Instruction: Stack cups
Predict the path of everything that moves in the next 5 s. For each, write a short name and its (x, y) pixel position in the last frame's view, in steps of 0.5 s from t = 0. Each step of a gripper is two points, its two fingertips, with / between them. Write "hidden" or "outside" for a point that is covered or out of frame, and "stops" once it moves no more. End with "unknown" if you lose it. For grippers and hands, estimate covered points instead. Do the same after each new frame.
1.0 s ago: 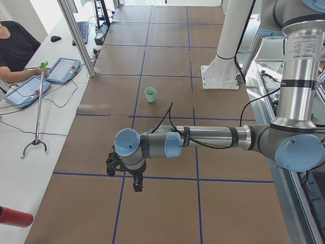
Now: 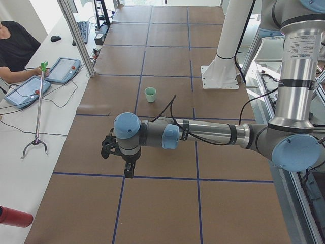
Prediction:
light green cup: hidden (154, 137) (154, 137) (154, 137) (154, 137) (154, 132) (153, 121) (152, 108) (149, 89) (149, 82) (150, 85)
robot's left gripper: (131, 174)/(135, 156) (137, 153)/(139, 137) (149, 145)/(150, 131) (155, 148)/(155, 134) (156, 149)/(157, 136) (157, 145)/(157, 140) (156, 133)/(157, 133) (150, 110)/(150, 110) (149, 89)/(149, 88) (151, 88)/(151, 88) (152, 90)/(152, 89)

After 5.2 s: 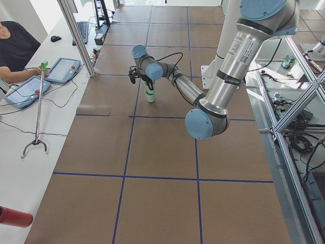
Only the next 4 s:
robot's left gripper: (152, 90)/(152, 90) (152, 91)/(152, 90) (151, 91)/(149, 82) (140, 100)/(140, 88) (132, 138)/(137, 124) (131, 178)/(138, 161) (133, 193)/(140, 175) (137, 186)/(142, 168) (139, 184)/(143, 166)

